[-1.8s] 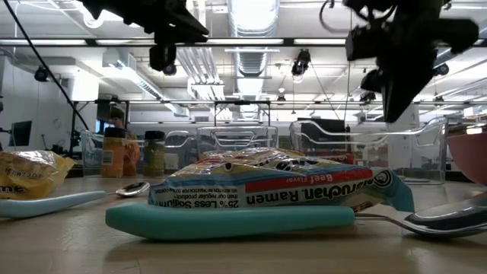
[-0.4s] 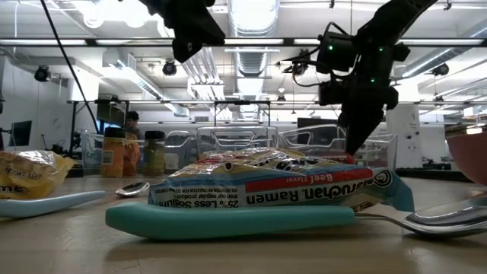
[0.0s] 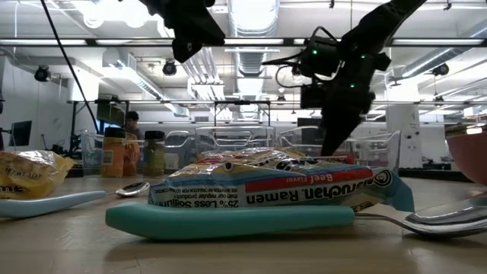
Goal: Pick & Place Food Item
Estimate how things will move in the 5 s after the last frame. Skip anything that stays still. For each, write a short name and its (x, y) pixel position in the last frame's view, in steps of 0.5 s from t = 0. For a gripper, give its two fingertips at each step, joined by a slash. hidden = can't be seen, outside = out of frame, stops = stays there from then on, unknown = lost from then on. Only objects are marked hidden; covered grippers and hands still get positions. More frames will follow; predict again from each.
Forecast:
red spice jar: (326, 169) (326, 169) (326, 169) (326, 169) (326, 169) (325, 163) (315, 122) (291, 40) (282, 26) (274, 23) (266, 21)
robot's left gripper: (223, 43)/(223, 38) (222, 44)/(223, 39) (222, 44)/(222, 39) (220, 47)/(220, 42) (219, 47)/(219, 42) (213, 52)/(214, 48) (213, 54)/(215, 49) (238, 36)/(246, 10) (241, 49)/(256, 2) (260, 33)/outside (247, 28)/outside
robot's right gripper: (323, 160)/(323, 160) (314, 142)/(314, 142) (331, 121)/(322, 128) (338, 121)/(325, 133) (338, 168)/(326, 166) (331, 181)/(322, 177) (333, 130)/(314, 133) (310, 55)/(287, 55) (303, 34)/(277, 34) (296, 38)/(270, 36) (282, 31)/(259, 28)

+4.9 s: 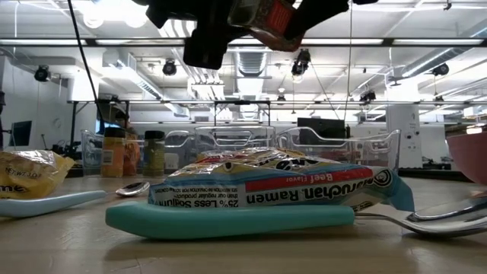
red spice jar: (266, 22) (265, 18) (266, 16) (271, 12) (270, 2) (268, 1) (274, 0) (271, 1) (272, 3) (271, 2) hidden
robot's left gripper: (249, 29)/outside (250, 21)/outside (250, 19)/outside (254, 22)/outside (260, 11)/outside (260, 5)/outside (265, 0)/outside (262, 3)/outside (262, 9)/outside (265, 14)/outside outside
robot's right gripper: (286, 36)/(261, 34) (280, 26)/(256, 24) (280, 24)/(256, 22) (278, 27)/(255, 26) outside/(273, 9) outside/(269, 1) outside outside outside outside outside

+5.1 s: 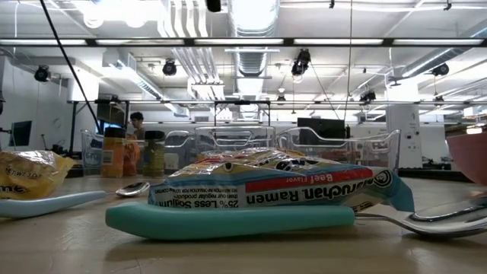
robot's left gripper: outside outside outside outside outside outside outside outside outside (235, 5)/outside outside

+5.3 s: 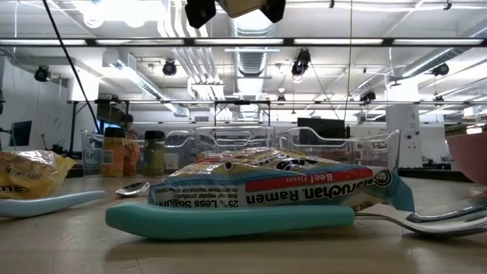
red spice jar: (240, 2) (238, 0) (235, 1) (230, 5) (201, 44) (175, 85) (164, 114) (153, 133) (145, 144) (137, 153) (135, 155)
robot's left gripper: outside outside outside outside (199, 43)/(203, 26) (170, 90)/(181, 82) (163, 113)/(172, 110) (148, 133)/(160, 131) (143, 148)/(155, 145) (139, 152)/(151, 150) (137, 152)/(150, 150)
robot's right gripper: outside outside outside outside/(247, 5) outside/(264, 6) outside/(270, 6) outside/(271, 9) stops

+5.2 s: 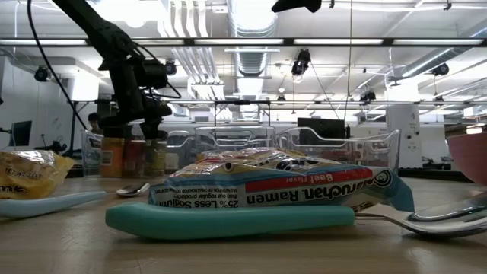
yellow ramen packet: (27, 175) (27, 175) (27, 175) (27, 175) (27, 175) (27, 175) (27, 175) (25, 176) (21, 177) (22, 171) (31, 154)
robot's left gripper: (134, 152)/(153, 150) (134, 150)/(157, 146) (142, 139)/(164, 134) (147, 109)/(159, 104) (155, 76)/(148, 60) (118, 95)/(99, 75) (90, 119)/(56, 97) (76, 157)/(29, 136) (63, 183)/(6, 161) (28, 176)/(5, 166) (19, 160)/(18, 160)
robot's right gripper: outside/(274, 10) outside/(274, 10) outside/(274, 10) outside/(274, 10) outside/(275, 12) outside/(295, 15) outside/(311, 19) outside/(316, 24) stops

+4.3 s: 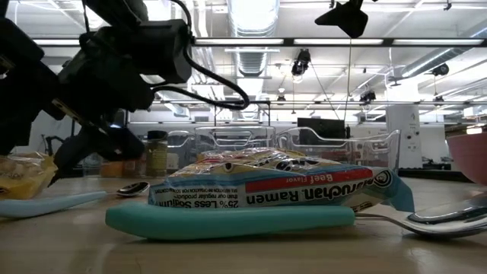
yellow ramen packet: (18, 177) (27, 160) (36, 143) (115, 102) (207, 73) (229, 61) (236, 89) (233, 115) (231, 142) stops
robot's left gripper: (40, 188)/outside (12, 167)/(11, 167) (51, 130)/(51, 130) (134, 86)/(134, 86) (207, 59)/(207, 59) (217, 48)/(217, 48) (228, 78)/(228, 78) (231, 111)/(231, 111) (226, 126)/(226, 126) stops

